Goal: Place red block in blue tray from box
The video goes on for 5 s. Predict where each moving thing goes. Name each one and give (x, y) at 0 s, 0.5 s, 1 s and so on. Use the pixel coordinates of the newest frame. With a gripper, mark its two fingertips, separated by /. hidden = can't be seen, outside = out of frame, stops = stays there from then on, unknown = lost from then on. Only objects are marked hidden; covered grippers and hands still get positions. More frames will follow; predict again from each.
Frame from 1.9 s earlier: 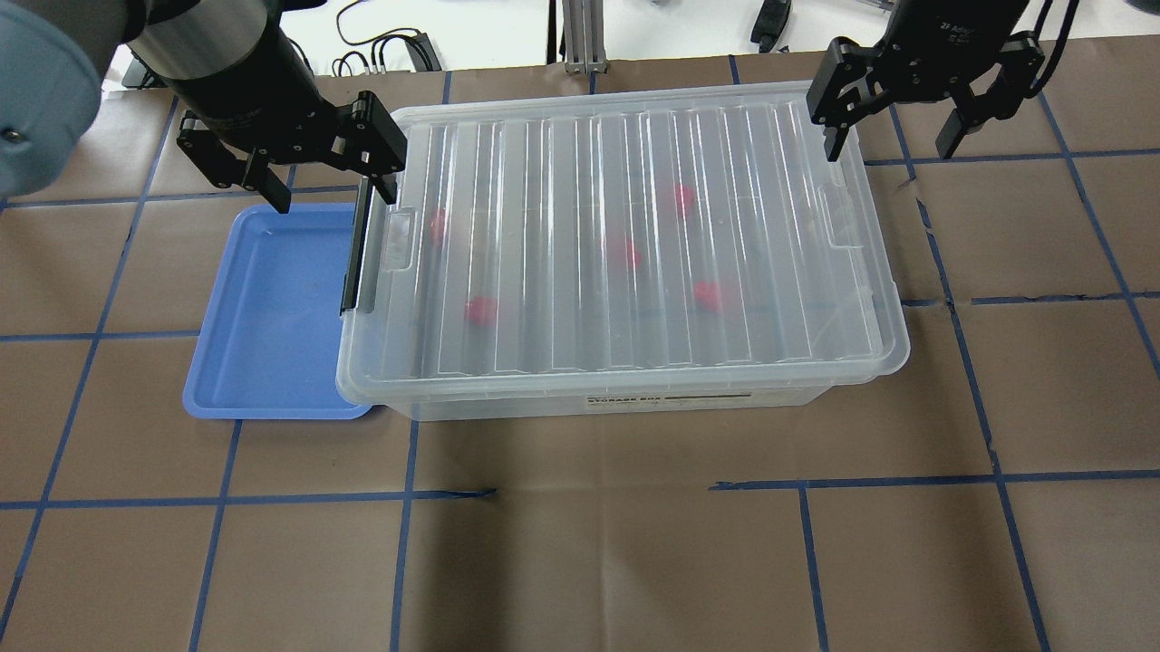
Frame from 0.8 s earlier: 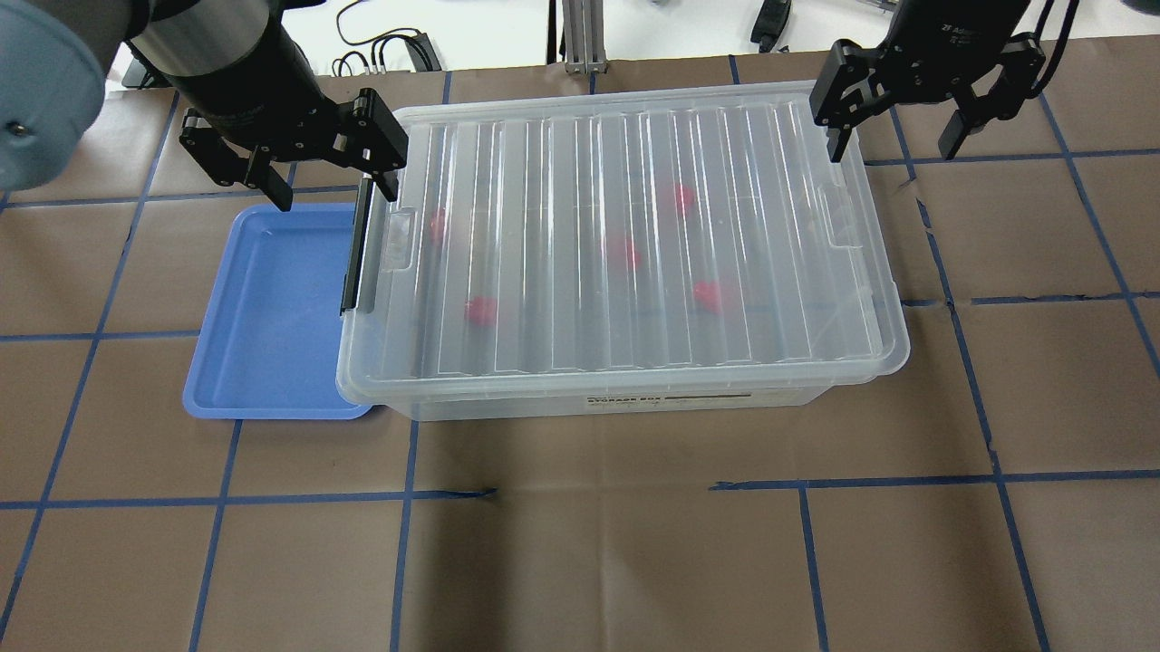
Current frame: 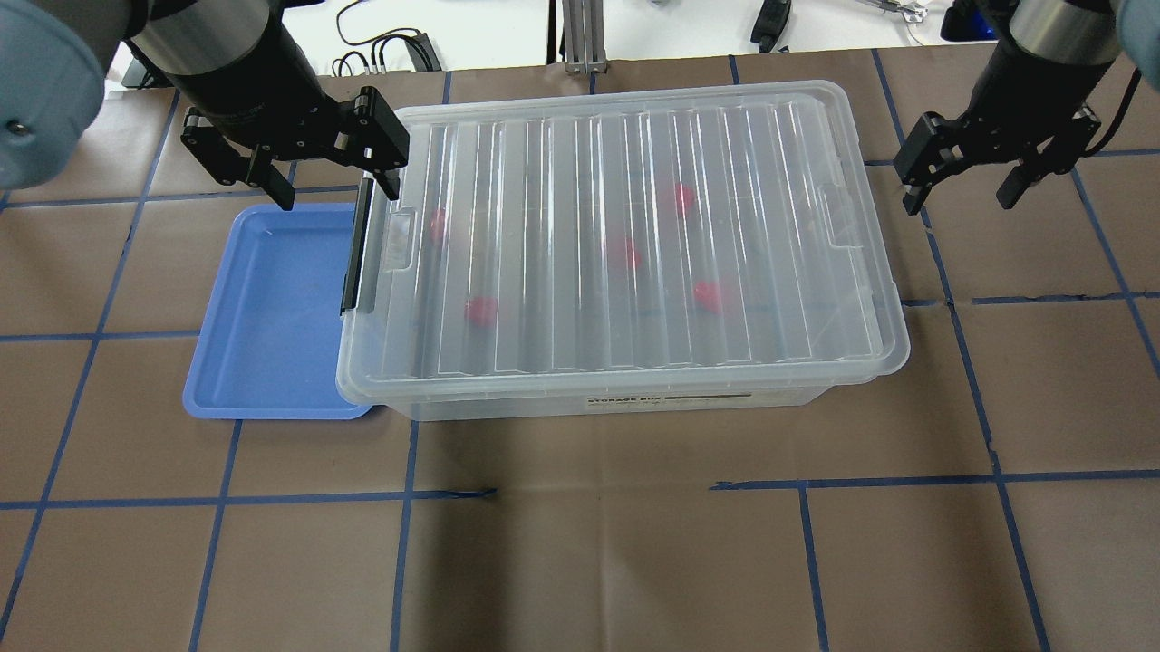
clear ribbed plastic lid: (620, 235) (620, 235) (625, 235) (641, 234) (668, 233) (710, 231) (768, 230) (813, 227) (837, 225) stops
robot's right gripper: (908, 208)/(996, 203) (872, 263)/(949, 261) (851, 263)/(925, 262) (878, 252)/(955, 246) (902, 251)/(981, 242) (952, 247)/(1033, 237) (1019, 248)/(1102, 236) (1068, 248)/(1156, 237) (1110, 236)/outside (1060, 170)/outside (889, 152)/(997, 164)

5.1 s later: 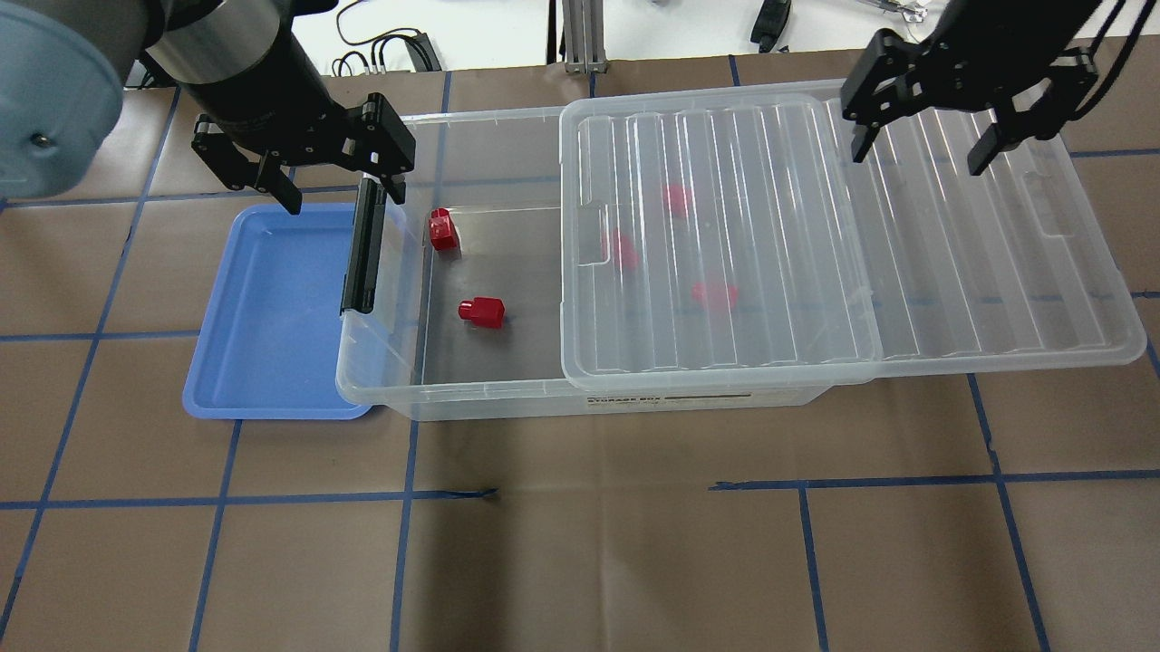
red block: (480, 312) (480, 312) (480, 312) (480, 312) (482, 313) (482, 313) (482, 313) (458, 290) (415, 248) (371, 206) (346, 226)
robot's left gripper: (304, 206)/(399, 196) (346, 217)/(428, 231) (409, 216)/(463, 260) (438, 233)/(461, 289) (451, 256)/(466, 310) (461, 272)/(472, 323) (473, 279)/(477, 327) (478, 295)/(480, 322) (465, 263)/(467, 285) (372, 198)/(377, 223) (246, 208)/(249, 231)
robot's right gripper: (864, 156)/(972, 168) (813, 176)/(919, 186) (814, 180)/(919, 189) (821, 181)/(927, 188) stops

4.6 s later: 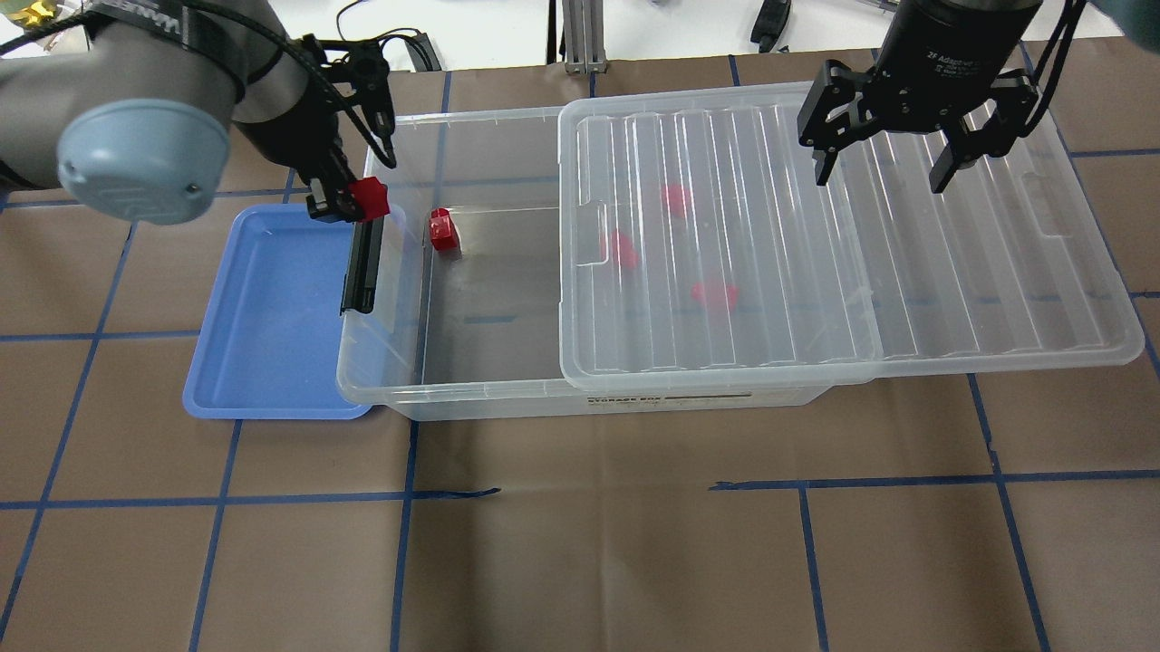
clear ribbed plastic lid: (836, 225) (835, 225) (834, 226) (834, 226) (832, 226) (832, 226) (832, 226) (832, 226) (827, 226) (801, 226) (761, 222)
red block: (364, 199) (342, 231) (320, 263) (298, 295) (303, 313) stops
robot's left gripper: (351, 193)/(356, 218) (239, 218)/(240, 241) (269, 275)/(265, 295) (290, 289)/(286, 308) (286, 263)/(281, 305) (266, 218)/(279, 270) (254, 175)/(310, 218) (272, 180)/(362, 190) (267, 192)/(365, 185) stops
robot's right gripper: (822, 180)/(928, 187) (823, 180)/(929, 187) (857, 177)/(963, 179) (1070, 163)/outside outside outside outside outside (1142, 248)/outside (1083, 274)/outside (1041, 275)/(1128, 282)

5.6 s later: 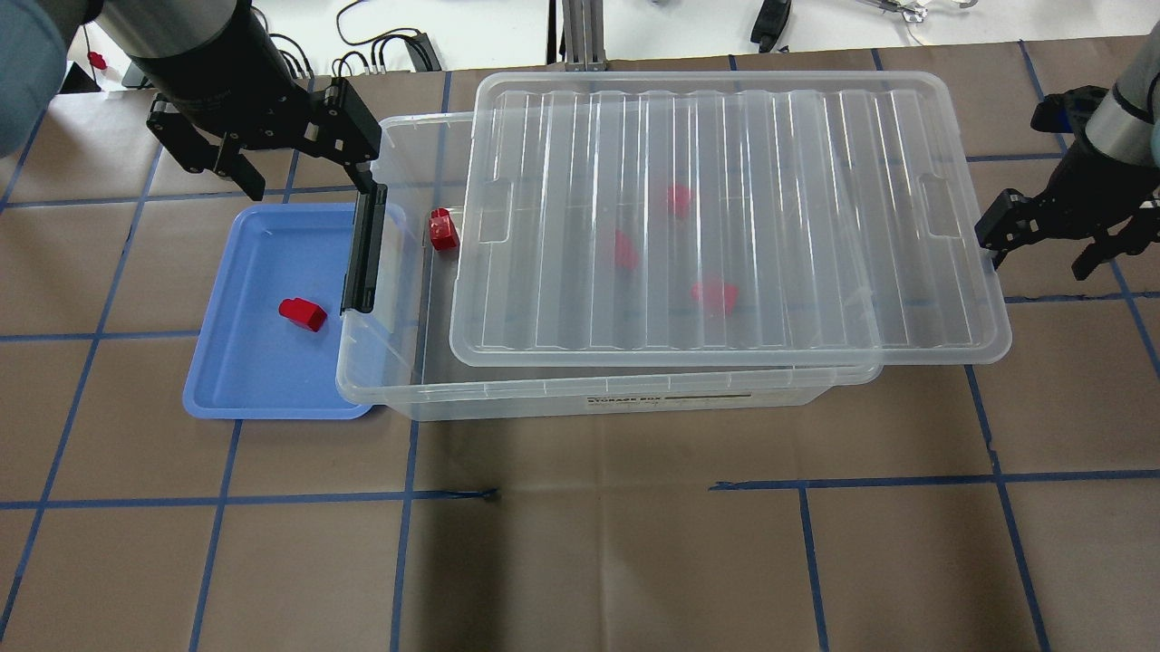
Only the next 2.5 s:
clear ribbed plastic lid: (721, 216) (689, 215) (656, 214) (623, 214) stops
robot's right gripper: (990, 268)/(1074, 273) (947, 261)/(1029, 269) (900, 259)/(980, 268) (878, 248)/(958, 256) (924, 169)/(1019, 176) (890, 130)/(999, 142)

